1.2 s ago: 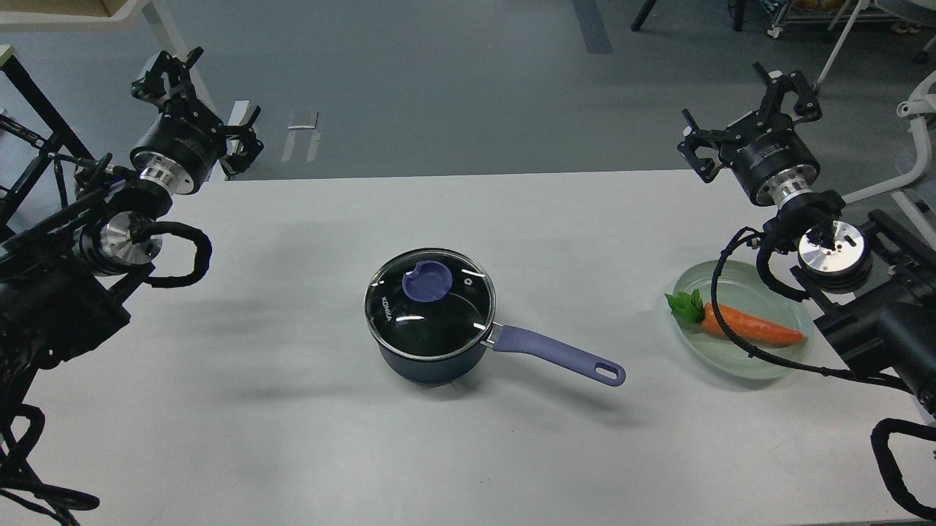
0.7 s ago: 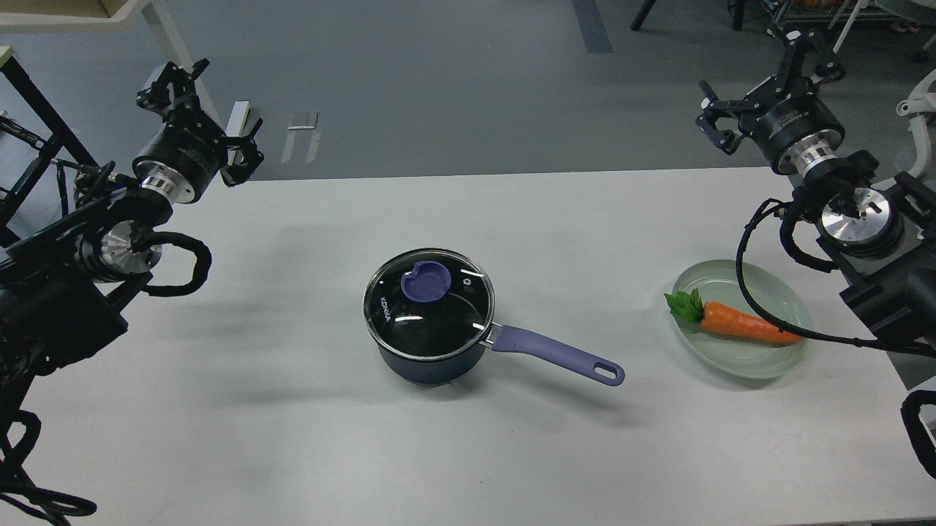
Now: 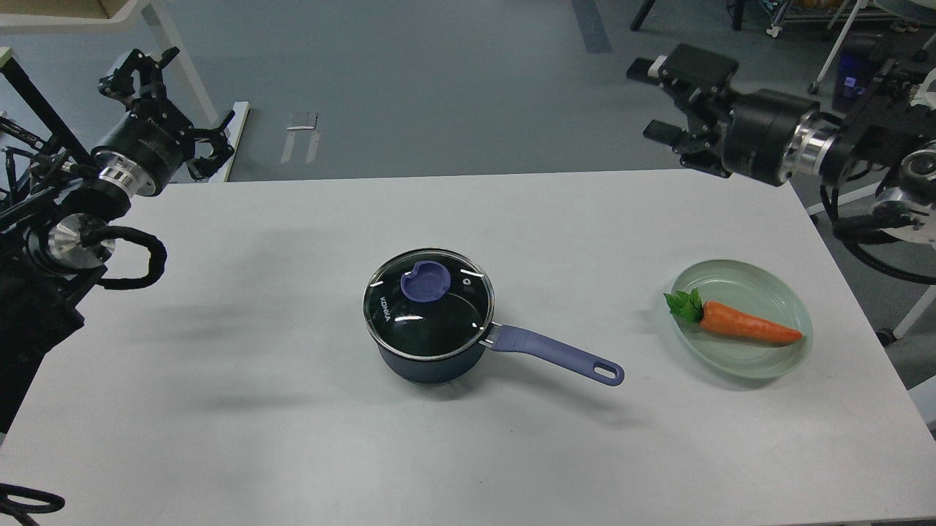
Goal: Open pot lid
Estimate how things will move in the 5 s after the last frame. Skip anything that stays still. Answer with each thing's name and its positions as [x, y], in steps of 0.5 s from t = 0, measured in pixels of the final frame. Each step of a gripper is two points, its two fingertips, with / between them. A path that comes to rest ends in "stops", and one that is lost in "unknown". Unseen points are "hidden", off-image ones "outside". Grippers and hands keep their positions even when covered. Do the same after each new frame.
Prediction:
glass lid with purple knob: [430, 304] [430, 304] [430, 304] [430, 304] [430, 304] [434, 301] [434, 301] [435, 301] [438, 302] [423, 275] [315, 277]
blue saucepan with purple handle: [468, 323] [468, 323] [468, 323] [469, 323] [471, 321] [474, 320] [474, 320] [474, 320] [476, 320] [479, 319] [488, 314]
robot's left gripper: [170, 53]/[223, 110] [188, 61]/[230, 120] [182, 61]/[222, 121] [176, 55]/[217, 116] [298, 76]/[303, 135] [480, 181]/[442, 169] [472, 324]/[449, 270] [461, 290]/[434, 240] [459, 301]/[435, 256] [457, 290]/[445, 266] [330, 214]/[313, 193]
robot's right gripper: [621, 84]/[640, 134] [550, 296]/[589, 270] [533, 374]/[553, 334] [544, 358]/[551, 340] [547, 356]/[552, 343] [548, 355]/[554, 342] [548, 355]/[554, 342] [548, 354]/[554, 341] [549, 356]/[555, 342] [551, 353]/[557, 340] [559, 353]/[565, 340]

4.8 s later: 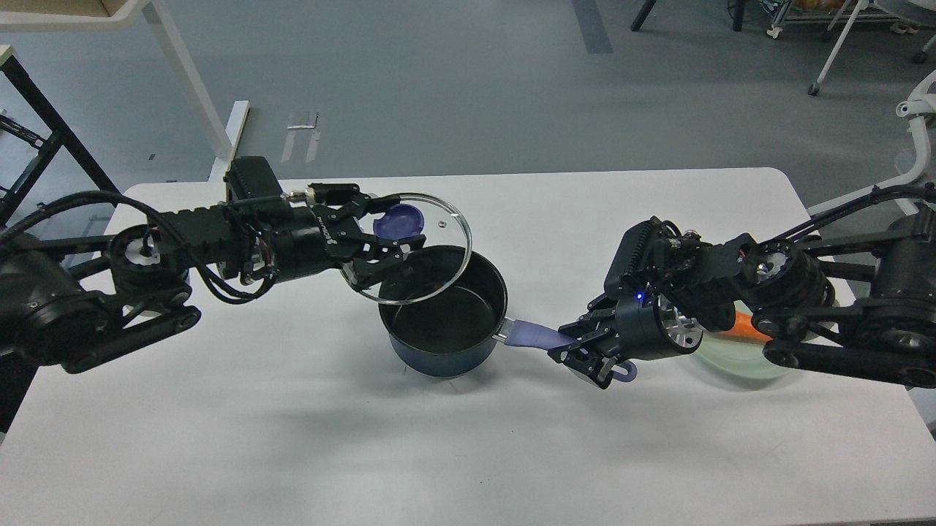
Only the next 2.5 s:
glass lid with purple knob: [407, 248] [223, 307] [204, 350] [209, 346] stops
robot's left gripper: [422, 236]/[408, 214] [242, 282]/[224, 263] [217, 337]/[198, 317] [219, 307]/[173, 276] [216, 117]/[167, 117] outside/[223, 51]
robot's right gripper: [555, 353]/[561, 340] [567, 348]/[573, 335] [565, 349]/[572, 336] [562, 364]/[582, 323] [547, 265]/[584, 221] outside

